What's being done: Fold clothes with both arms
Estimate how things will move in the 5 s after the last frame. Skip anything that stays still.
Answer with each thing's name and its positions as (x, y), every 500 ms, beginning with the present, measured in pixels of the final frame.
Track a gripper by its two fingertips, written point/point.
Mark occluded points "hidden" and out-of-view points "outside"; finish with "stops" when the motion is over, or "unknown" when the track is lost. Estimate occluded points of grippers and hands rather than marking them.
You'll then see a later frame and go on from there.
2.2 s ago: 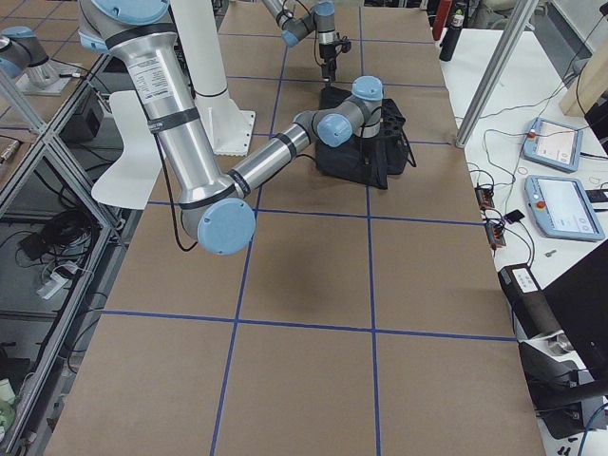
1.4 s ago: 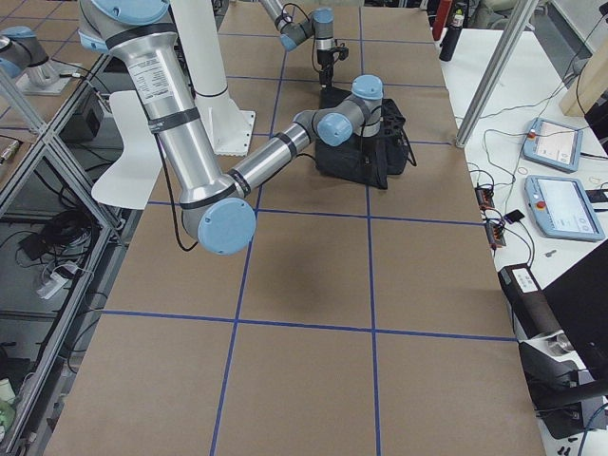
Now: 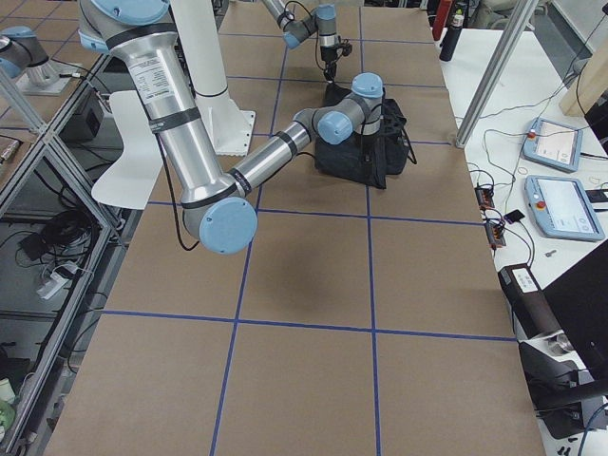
black shirt: (359, 138) (368, 132) (377, 125) (385, 120) (384, 120) (383, 120) (383, 120) (382, 120) (382, 120) (379, 123) (372, 126)
robot's left gripper: (332, 88)/(332, 88) (364, 79)/(364, 79) (396, 79)/(396, 79) (407, 70)/(405, 74) (406, 46)/(399, 55) stops
robot's right gripper: (364, 157)/(366, 177) (364, 157)/(366, 177) (364, 156)/(366, 176) (363, 155)/(365, 174) (375, 147)/(376, 165) (376, 146)/(371, 163) (370, 146)/(363, 159) (367, 149)/(361, 161) (365, 153)/(363, 156) (363, 153)/(362, 153) (340, 149)/(340, 150)

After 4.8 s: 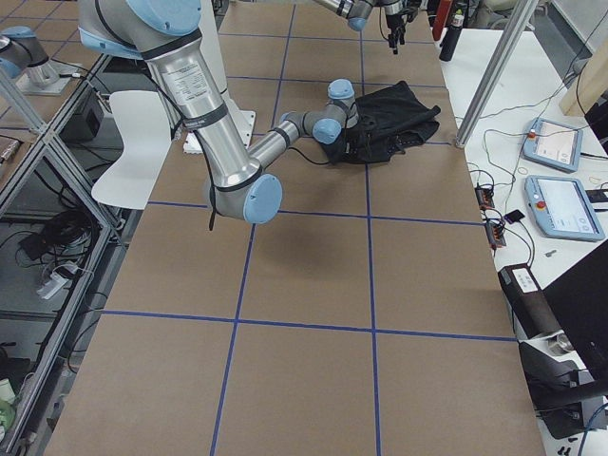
black shirt: (377, 125) (366, 127) (355, 129) (346, 131) stops
robot's right gripper: (355, 154)/(355, 155) (317, 143)/(317, 143) (297, 138)/(297, 138) (295, 140)/(295, 141) (312, 132)/(310, 143) (328, 123)/(327, 138) (344, 118)/(345, 128) (347, 128)/(350, 135) (346, 131)/(350, 137) (344, 132)/(348, 138) (343, 135)/(348, 141)

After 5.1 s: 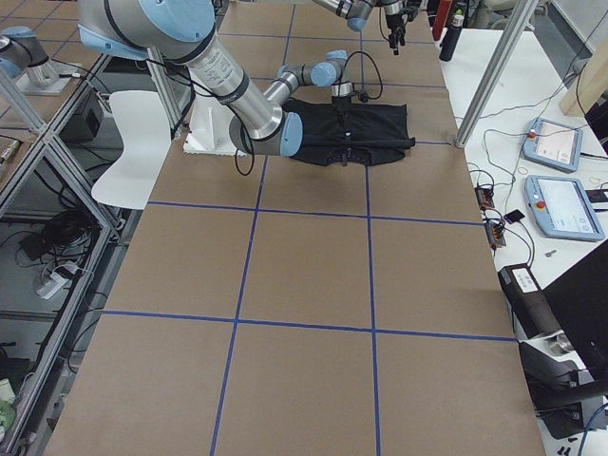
robot's right gripper: (343, 136)/(348, 141) (345, 141)/(351, 145) (345, 156)/(353, 161) (346, 152)/(354, 158) (336, 132)/(340, 141) (316, 133)/(317, 140) (307, 139)/(308, 144) (305, 143)/(307, 147) (301, 154)/(305, 157) (299, 156)/(304, 160) (324, 139)/(328, 146)

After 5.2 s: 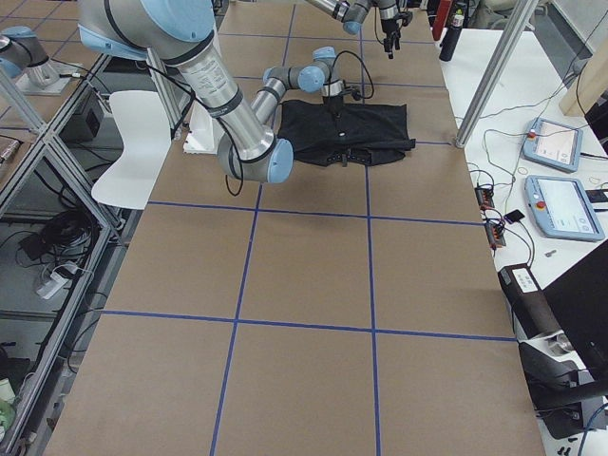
robot's left gripper: (397, 51)/(391, 59) (397, 51)/(391, 59) (397, 51)/(391, 59) (397, 51)/(391, 59) (397, 51)/(391, 59) (393, 49)/(389, 57) (362, 64)/(360, 69) (322, 80)/(321, 83) (294, 93)/(296, 95) (286, 100)/(289, 101) (286, 102)/(288, 103)
robot's right gripper: (339, 133)/(343, 141) (360, 132)/(364, 141) (364, 137)/(369, 146) (373, 149)/(380, 156) (376, 162)/(385, 170) (369, 149)/(375, 160) (334, 144)/(335, 159) (307, 146)/(305, 163) (303, 148)/(302, 167) stops

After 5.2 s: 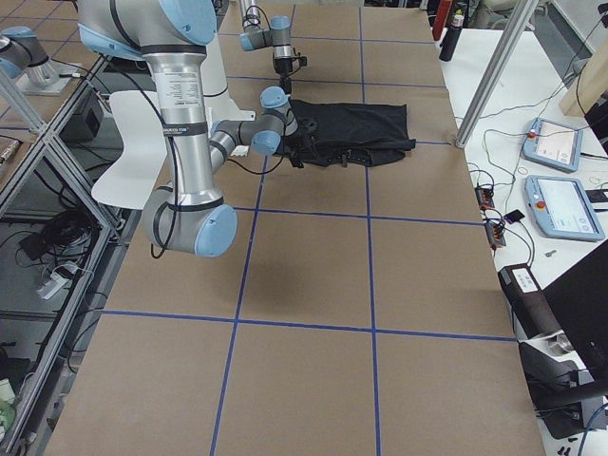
black shirt: (345, 132) (345, 132) (345, 132) (345, 132) (345, 132) (345, 132) (345, 132) (344, 132) (344, 132) (342, 131) (329, 127)
robot's left gripper: (286, 103)/(288, 104) (287, 105)/(288, 105) (287, 105)/(287, 105) (287, 105)/(287, 105) (287, 105)/(287, 105) (287, 104)/(287, 104) (287, 104)/(287, 104) (287, 104)/(287, 104) (287, 104)/(287, 104) (286, 102)/(286, 102) (279, 87)/(279, 87)
robot's right gripper: (303, 148)/(302, 167) (303, 149)/(301, 168) (304, 152)/(301, 170) (306, 138)/(299, 155) (300, 136)/(292, 153) (297, 143)/(290, 158) (297, 147)/(291, 160) (297, 149)/(292, 159) (295, 153)/(295, 154) (295, 147)/(295, 148) (285, 134)/(285, 136)

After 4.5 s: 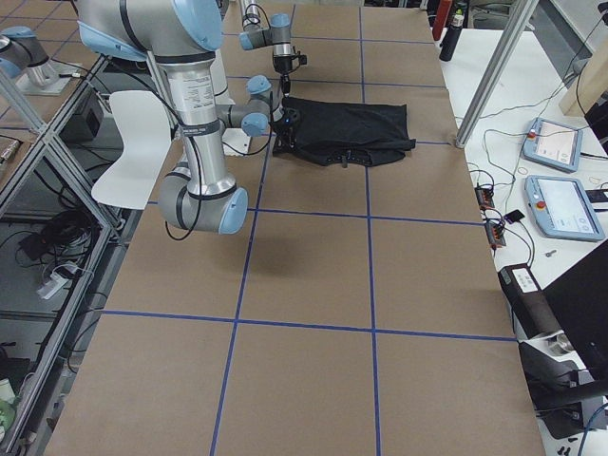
black shirt: (343, 131) (330, 127) (322, 125) (328, 127) (334, 128) (340, 130) (344, 131) (348, 132) (354, 134) stops
robot's left gripper: (286, 103)/(286, 103) (280, 88)/(280, 88) (274, 73)/(274, 73) (290, 77)/(290, 77) (317, 80)/(317, 80) (335, 83)/(335, 83) (349, 92)/(350, 92) (360, 100)/(360, 100) (369, 97)/(369, 98) (372, 95)/(373, 95) (375, 95)/(375, 96)
robot's right gripper: (295, 148)/(295, 149) (286, 135)/(286, 136) (269, 122)/(268, 123) (293, 124)/(293, 125) (321, 121)/(321, 122) (341, 122)/(341, 123) (357, 129)/(357, 130) (364, 136)/(364, 137) (371, 140)/(371, 141) (373, 141)/(373, 142) (375, 145)/(374, 146)

